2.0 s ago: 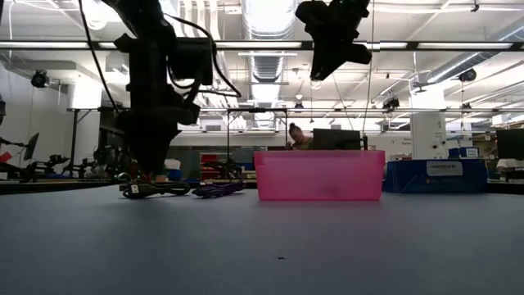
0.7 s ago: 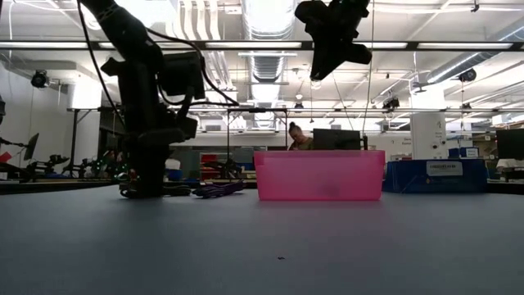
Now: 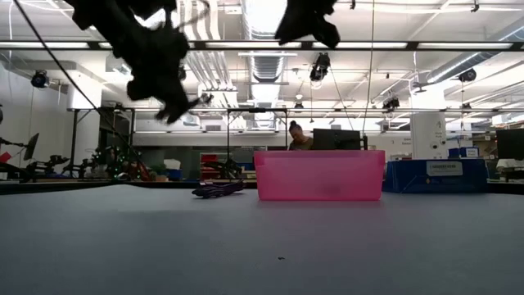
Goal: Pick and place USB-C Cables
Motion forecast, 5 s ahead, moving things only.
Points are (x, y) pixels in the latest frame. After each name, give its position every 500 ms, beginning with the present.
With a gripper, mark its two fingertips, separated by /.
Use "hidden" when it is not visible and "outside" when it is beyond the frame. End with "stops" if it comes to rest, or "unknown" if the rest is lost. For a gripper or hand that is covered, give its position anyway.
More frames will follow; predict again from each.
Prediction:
black coiled USB-C cable: (180, 108) (203, 48) hidden hidden (210, 1) hidden hidden (216, 1) (225, 5) (263, 22) (307, 63)
robot's left gripper: (186, 107)/(187, 105) (208, 10)/(208, 7) outside outside outside outside outside outside outside (207, 9)/outside (206, 13)/outside
robot's right gripper: (277, 41)/(279, 45) outside outside outside outside outside outside outside outside (251, 17)/(252, 19) (299, 74)/(302, 75)

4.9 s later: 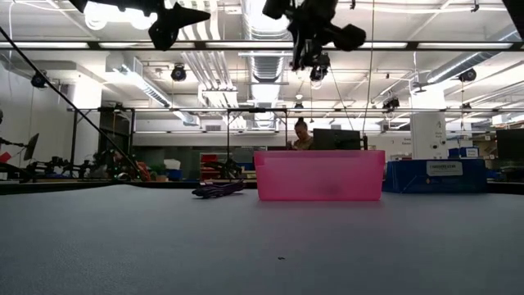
black coiled USB-C cable: (306, 56) (310, 92) (325, 114) (320, 121) (305, 116) (302, 95) (300, 101) (300, 129) (300, 147) (303, 157) (312, 172)
robot's left gripper: (207, 14)/outside (205, 10)/outside (203, 7)/outside (204, 17)/outside (221, 31)/(225, 12) (240, 18)/outside outside outside (237, 15)/outside (219, 1)/outside outside
robot's right gripper: (296, 65)/(300, 67) (300, 105)/(302, 106) (315, 121)/(317, 121) (326, 132)/(328, 132) (294, 126)/(296, 127) (294, 84)/(295, 85) (289, 110)/(290, 111) (296, 132)/(296, 132) (299, 160)/(299, 161) (292, 159)/(292, 160) (316, 181)/(316, 181)

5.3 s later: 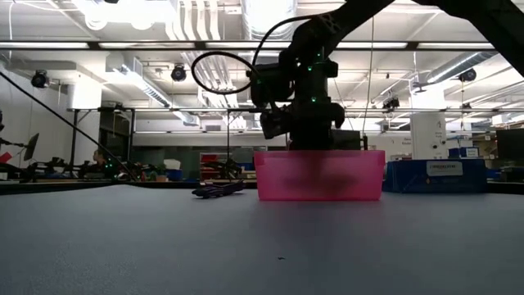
black coiled USB-C cable: (318, 181) (313, 190) stops
purple coiled USB-C cable: (219, 190) (219, 190) (219, 190) (219, 190) (219, 190) (219, 190) (218, 190) (218, 189) (222, 136) (227, 83) (232, 30)
robot's left gripper: outside outside (192, 20)/(199, 2) (199, 97)/(214, 83) (210, 156)/(228, 148) (207, 173)/(224, 169) (212, 183)/(229, 179) (207, 193)/(219, 190) (208, 190)/(209, 190) (214, 124)/(214, 123) (228, 36)/(228, 35)
robot's right gripper: (311, 185)/(311, 186) (311, 185)/(310, 187) (309, 131)/(309, 134) (293, 62)/(293, 66) (293, 60)/(294, 64) (292, 60)/(293, 64) (291, 60)/(292, 63) (291, 60)/(292, 63) (291, 60)/(292, 63) (287, 46)/(288, 50) outside/(267, 1)

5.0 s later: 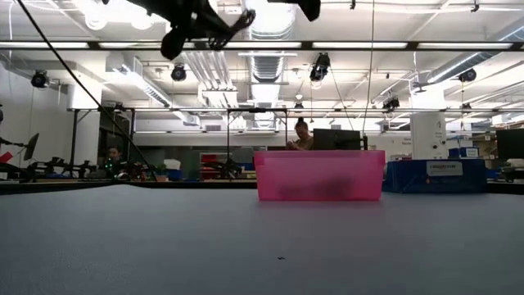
purple coiled USB-C cable: (232, 30) hidden hidden hidden hidden hidden hidden hidden hidden (292, 33) (306, 79)
robot's left gripper: (228, 36)/(228, 35) outside outside outside outside outside outside outside (250, 6)/outside (232, 22)/(236, 5) (209, 23)/(217, 13)
robot's right gripper: outside/(267, 1) outside outside outside outside outside outside outside outside (281, 37)/(282, 37) (300, 85)/(301, 85)

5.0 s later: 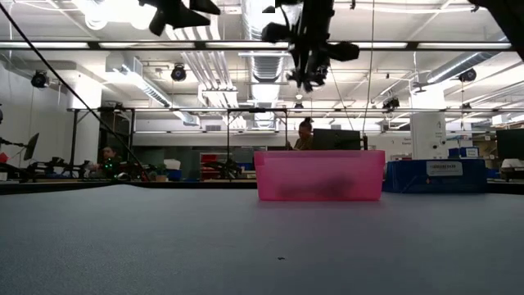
purple coiled USB-C cable: (306, 79) (310, 102) (313, 128) (316, 154) (318, 175) (318, 179) (318, 182) stops
robot's left gripper: (209, 23)/(217, 13) (193, 19)/(202, 13) (186, 14)/(196, 7) (186, 16)/(196, 10) (187, 18)/(197, 11) (188, 19)/(197, 13) (188, 19)/(197, 13) (188, 19)/(197, 13) (189, 21)/(198, 12) outside (165, 11)/(165, 10)
robot's right gripper: (300, 85)/(301, 85) (308, 111)/(309, 111) (301, 126)/(302, 126) (314, 150)/(316, 150) (312, 163)/(314, 163) (314, 166)/(315, 167) (314, 170)/(320, 171) (309, 159)/(321, 162) (298, 112)/(305, 116) (278, 49)/(279, 52) (312, 53)/(312, 53)

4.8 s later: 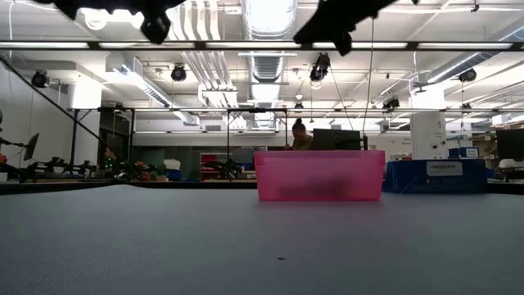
robot's left gripper: outside (144, 41)/(144, 41) (124, 41)/(123, 41) stops
robot's right gripper: (290, 38)/(290, 38) (339, 71)/(339, 71) (359, 51)/(359, 51) (382, 40)/(382, 40) (397, 39)/(397, 39) (402, 37)/(402, 37) (404, 32)/(404, 32) (398, 99)/(398, 99) stops

